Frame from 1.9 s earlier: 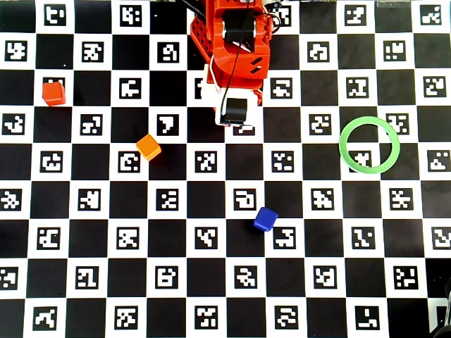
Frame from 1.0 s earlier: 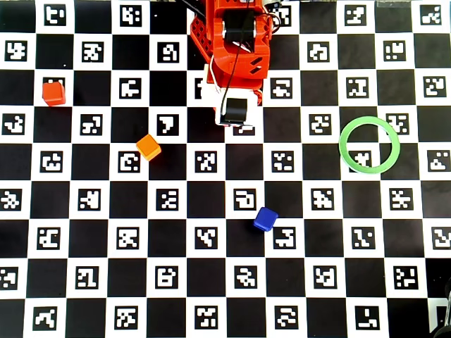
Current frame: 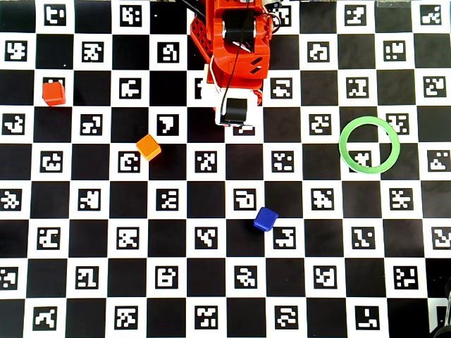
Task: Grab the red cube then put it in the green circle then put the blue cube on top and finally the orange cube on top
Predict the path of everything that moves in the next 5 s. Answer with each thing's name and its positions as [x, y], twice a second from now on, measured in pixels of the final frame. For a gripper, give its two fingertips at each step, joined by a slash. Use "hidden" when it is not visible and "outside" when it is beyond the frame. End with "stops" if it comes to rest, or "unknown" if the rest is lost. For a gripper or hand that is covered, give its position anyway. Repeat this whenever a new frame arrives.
red robot gripper: [231, 117]/[228, 114] [231, 117]/[228, 114] [231, 117]/[228, 114] [231, 117]/[228, 114] [231, 117]/[228, 114] [229, 119]/[226, 115] [228, 121]/[223, 116] [125, 132]/[129, 94] [78, 108]/[76, 70] [70, 111]/[65, 73] [62, 114]/[54, 76]

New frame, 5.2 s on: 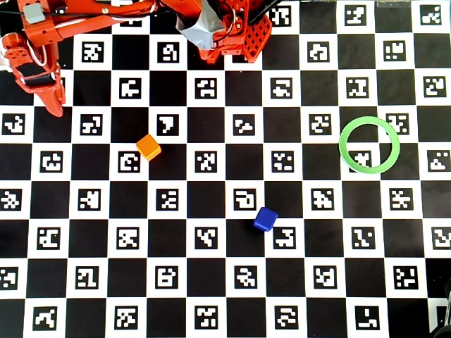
red cube: [54, 93] [54, 93] [54, 93] [54, 93] [54, 93] [63, 91] [83, 98] [150, 138] [242, 157] [313, 147] [371, 142]
red robot gripper: [58, 115]/[49, 77] [57, 118]/[49, 80] [59, 118]/[50, 82] [61, 116]/[51, 82] [61, 106]/[51, 83] [70, 104]/[60, 81] [88, 111]/[80, 87] [153, 150]/[150, 127] [250, 171]/[242, 147] [326, 161]/[315, 136] [384, 154]/[373, 130]

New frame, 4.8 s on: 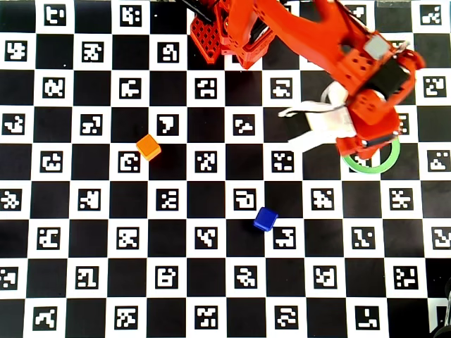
red cube: [349, 144] [392, 139] [384, 141] [376, 143] [376, 142] [373, 142] [372, 142] [373, 142] [373, 142] [373, 142] hidden
red robot gripper: [362, 156]/[352, 133] [404, 152]/[393, 128] [395, 156]/[387, 131] [385, 158]/[378, 132] [385, 156]/[377, 131] [383, 155]/[375, 131] [382, 161]/[374, 131] [380, 173]/[373, 131] [376, 170]/[373, 130] [390, 168]/[383, 125] [364, 201]/[364, 156]

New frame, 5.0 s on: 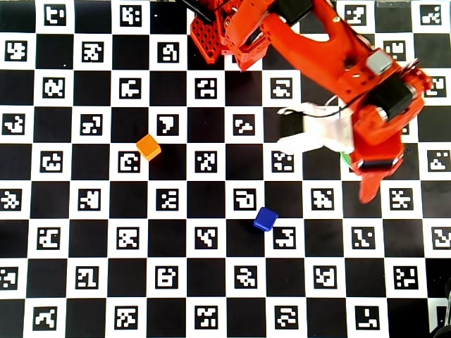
blue cube: [266, 219] [266, 219] [266, 219] hidden hidden hidden [264, 215] [271, 205] [313, 169] [353, 141] [394, 132]
red robot gripper: [364, 201]/[364, 156] [302, 235]/[310, 193] [266, 246]/[277, 206] [260, 247]/[273, 208] [254, 247]/[269, 209] [254, 241]/[268, 210] [255, 234]/[268, 207] [264, 218]/[275, 194] [307, 183]/[315, 158] [353, 156]/[353, 130] [396, 146]/[393, 120]

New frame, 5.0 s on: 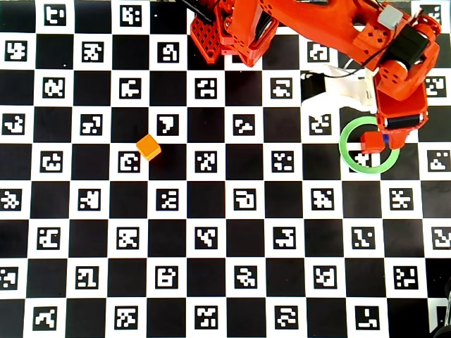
blue cube: [394, 132] [387, 139] [382, 142] [380, 137] stops
red robot gripper: [396, 146]/[393, 120] [388, 154]/[385, 128] [383, 156]/[380, 130] [382, 151]/[378, 126] [383, 149]/[378, 124] [382, 151]/[377, 125] [380, 160]/[375, 126] [377, 166]/[373, 122] [357, 175]/[356, 129] [281, 195]/[290, 150] [189, 191]/[207, 149]

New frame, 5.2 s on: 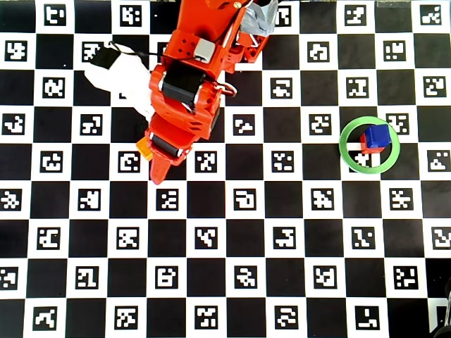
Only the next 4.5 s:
orange cube: [149, 147] [149, 147] [149, 147] [149, 147] [149, 147] [150, 147] [155, 147] [201, 146] [272, 143] [335, 141]
red robot gripper: [156, 182]/[177, 142] [147, 175]/[170, 139] [137, 168]/[163, 136] [132, 164]/[159, 135] [132, 164]/[157, 138] [137, 158]/[157, 139] [142, 157]/[161, 139] [191, 158]/[205, 136] [270, 157]/[273, 132] [337, 157]/[334, 130]

